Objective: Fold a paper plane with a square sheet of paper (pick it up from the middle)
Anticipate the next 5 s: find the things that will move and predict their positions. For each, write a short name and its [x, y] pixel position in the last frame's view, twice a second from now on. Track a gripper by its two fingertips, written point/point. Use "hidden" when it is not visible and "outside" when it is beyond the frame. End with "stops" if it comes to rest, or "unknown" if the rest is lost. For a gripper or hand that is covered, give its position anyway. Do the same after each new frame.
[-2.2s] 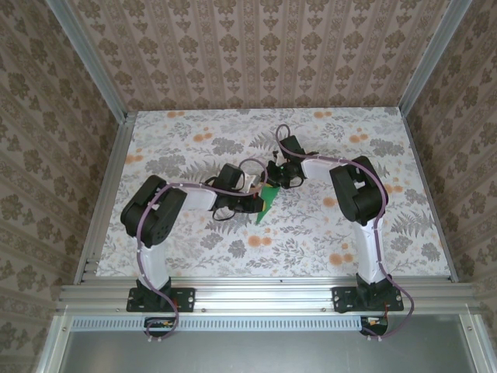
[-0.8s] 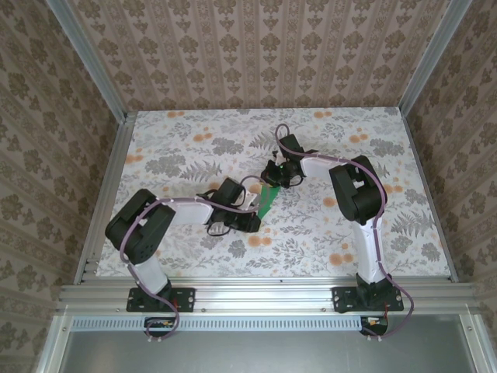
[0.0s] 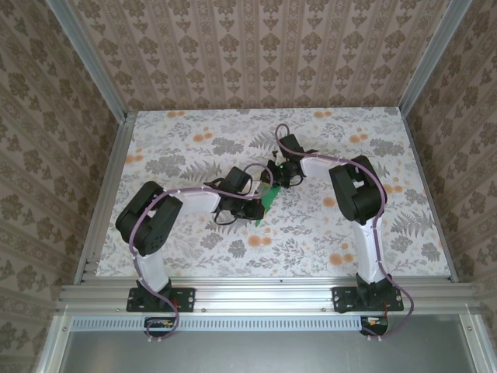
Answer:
green folded paper plane: [269, 196] [269, 195] [269, 195] [268, 196] [268, 196] [264, 193] [257, 189] [253, 191] stops
robot's left gripper: [261, 215]/[263, 216] [255, 229]/[256, 229] [249, 215]/[256, 217] [256, 194]/[270, 200] [260, 193]/[268, 197] [256, 191]/[256, 191] [247, 192]/[248, 192] [246, 193]/[246, 193] stops
robot's right gripper: [262, 182]/[262, 183] [262, 182]/[262, 183] [265, 166]/[274, 171] [312, 174]/[329, 186] [319, 174]/[337, 187] [315, 175]/[330, 186] [281, 186]/[297, 192] [261, 191]/[270, 194] [258, 190]/[268, 193] [254, 185]/[263, 187] [261, 190]/[263, 191]

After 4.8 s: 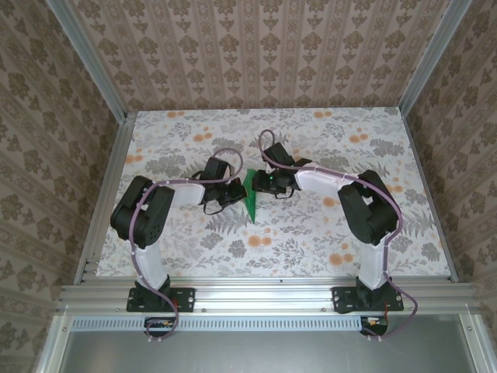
robot's right gripper: [255, 187]/[261, 188] [265, 192]/[265, 192] [268, 194]/[272, 195] [266, 193]/[272, 195] [264, 194]/[272, 195] [261, 185]/[272, 187] [257, 197]/[273, 198] [255, 205]/[270, 206] stops

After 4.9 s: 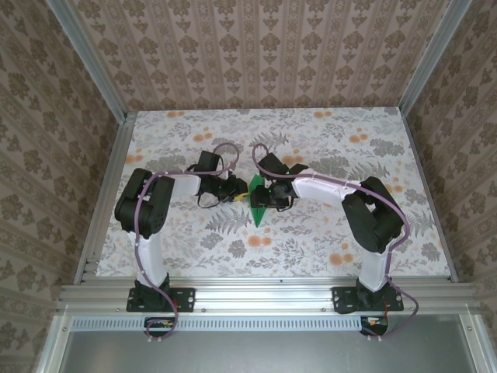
green folded paper plane: [258, 198] [257, 198] [257, 199] [257, 199] [257, 199] [262, 198] [285, 178] [298, 164] stops
robot's left gripper: [246, 195]/[249, 192] [247, 194]/[249, 192] [248, 194]/[249, 193] [248, 195]/[249, 194] [247, 196]/[249, 195] [247, 196]/[248, 194] [218, 187]/[223, 180] [209, 189]/[215, 182] [208, 191]/[215, 183] [203, 189]/[211, 182] [159, 170]/[179, 159]
robot's right gripper: [255, 205]/[268, 206] [249, 204]/[262, 205] [251, 203]/[260, 204] [254, 205]/[260, 206] [254, 205]/[261, 206] [262, 206]/[262, 206] [287, 182]/[287, 182] [299, 172]/[300, 172] [299, 172]/[299, 172] [295, 165]/[310, 165] [340, 140]/[370, 148]

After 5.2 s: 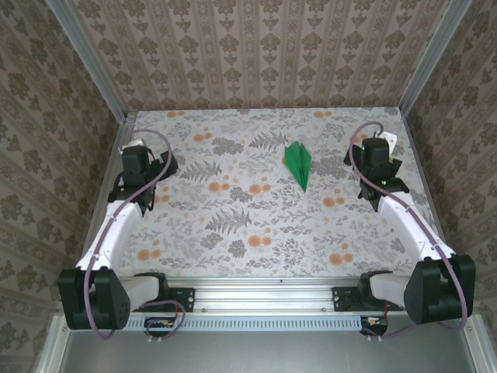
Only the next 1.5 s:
robot's left gripper: [141, 170]/[167, 158] [129, 187]/[156, 179] [143, 182]/[170, 179] [149, 180]/[175, 179]
robot's right gripper: [356, 150]/[386, 160] [351, 177]/[379, 183] [337, 173]/[364, 175] [337, 171]/[364, 173]

